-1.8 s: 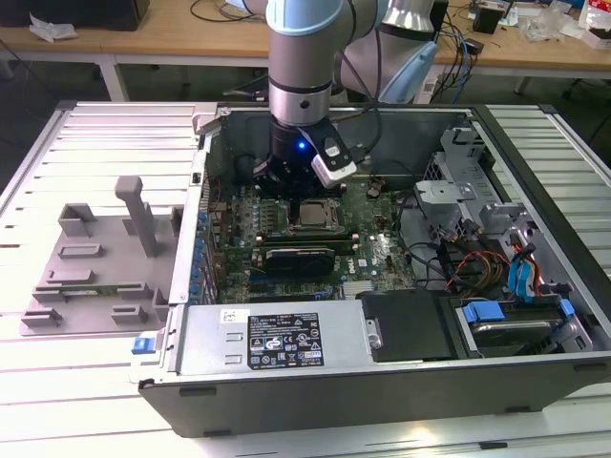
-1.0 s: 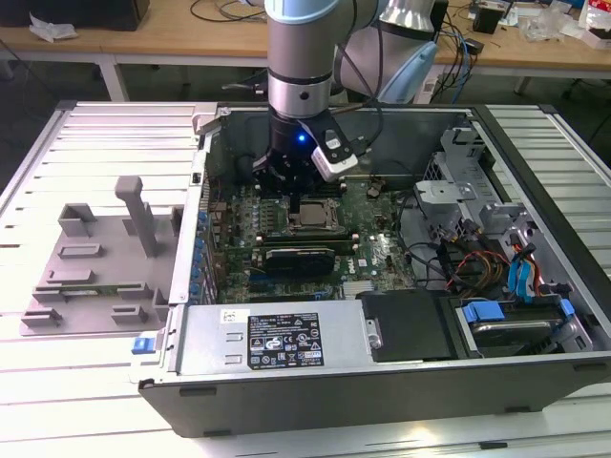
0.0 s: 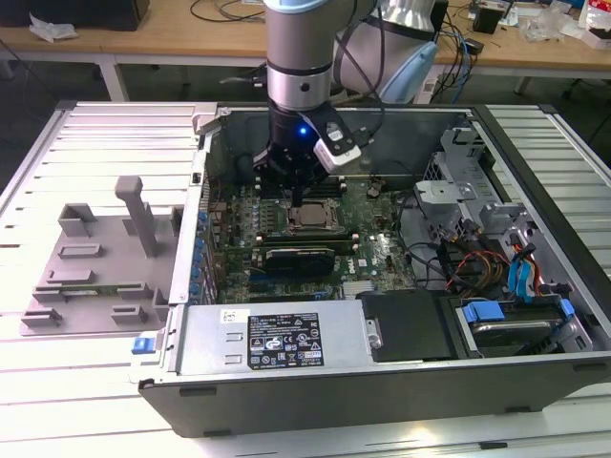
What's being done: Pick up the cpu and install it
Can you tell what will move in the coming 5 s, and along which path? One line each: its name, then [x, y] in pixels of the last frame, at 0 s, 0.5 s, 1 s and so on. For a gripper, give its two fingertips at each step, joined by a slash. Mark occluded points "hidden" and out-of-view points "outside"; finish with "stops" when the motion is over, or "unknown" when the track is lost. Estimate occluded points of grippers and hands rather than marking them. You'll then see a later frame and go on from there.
gripper: [297, 206]/[297, 206] [297, 199]/[297, 199] [305, 199]/[304, 199] [317, 199]/[317, 199] [318, 193]/[318, 193] [318, 193]/[318, 193] [318, 193]/[318, 193] [318, 193]/[318, 193] [319, 188]/[318, 188] [319, 185]/[318, 185] [310, 185]/[310, 185]

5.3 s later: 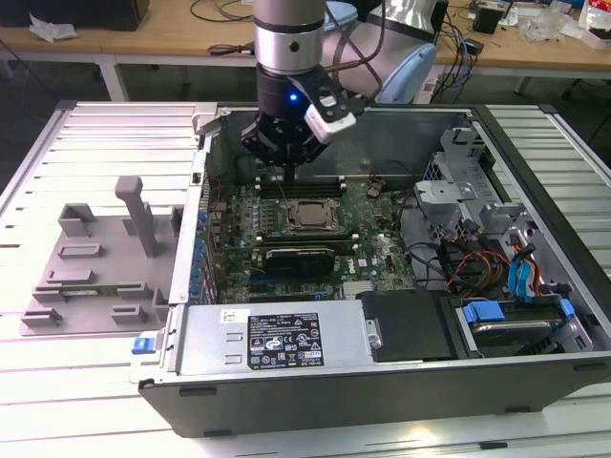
metal CPU socket locking lever: [283, 190] [283, 190] [283, 190] [283, 190] [283, 190] [283, 190] [285, 189] [289, 188] [296, 188] [298, 188] [302, 188]
gripper: [291, 185]/[291, 185] [272, 185]/[272, 186] [268, 178]/[268, 178] [265, 176]/[265, 176] [265, 176]/[265, 177] [266, 175]/[265, 175] [273, 176]/[273, 176] [291, 177]/[291, 177] [305, 178]/[305, 178] [313, 180]/[313, 180] [321, 183]/[320, 183]

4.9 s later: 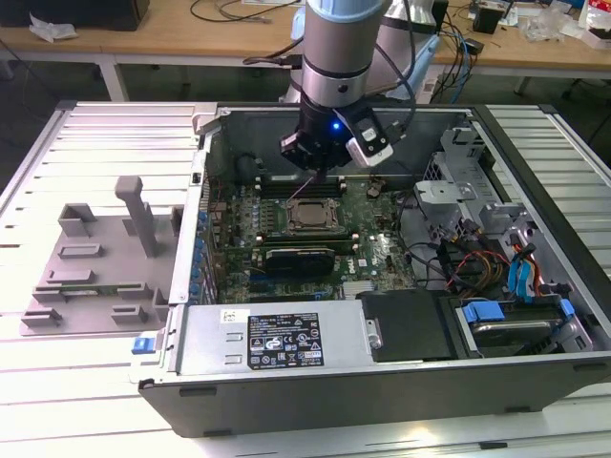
gripper: [320, 182]/[320, 182] [322, 186]/[321, 186] [318, 185]/[318, 185] [310, 185]/[310, 185] [310, 180]/[309, 180] [310, 174]/[310, 174] [310, 179]/[310, 179] [310, 188]/[309, 188] [309, 188]/[309, 188] [308, 187]/[308, 187] [309, 194]/[308, 194]

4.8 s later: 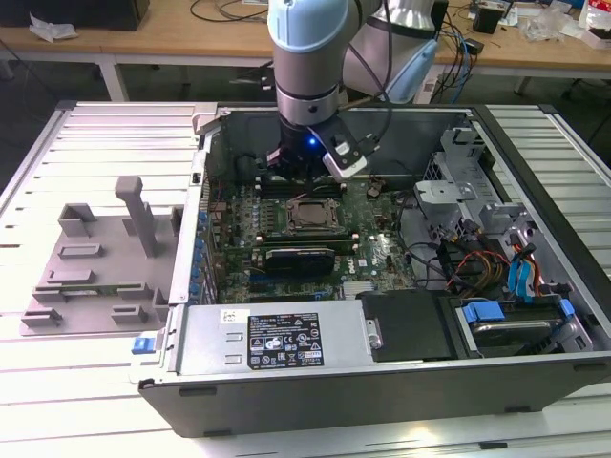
gripper: [308, 191]/[308, 191] [310, 196]/[310, 196] [314, 197]/[313, 197] [316, 196]/[316, 196] [317, 194]/[316, 194] [317, 193]/[316, 193] [316, 191]/[315, 191] [316, 193]/[316, 193] [316, 195]/[316, 195] stops

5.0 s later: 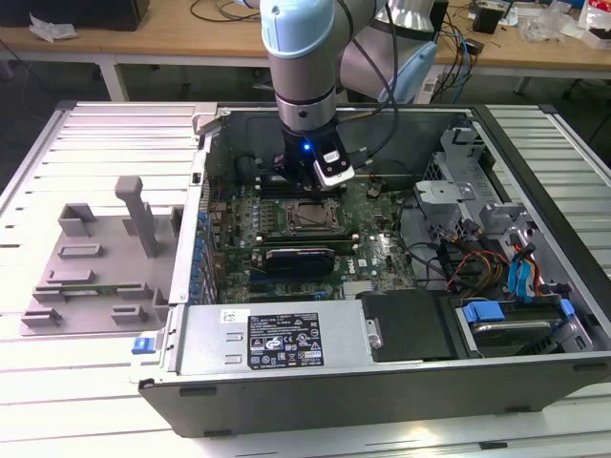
gripper: [317, 199]/[317, 199] [317, 198]/[317, 198] [318, 194]/[317, 194] [319, 196]/[318, 196] [320, 207]/[320, 207] [319, 218]/[318, 218] [315, 219]/[314, 219] [312, 219]/[312, 219] [313, 210]/[313, 210] stops

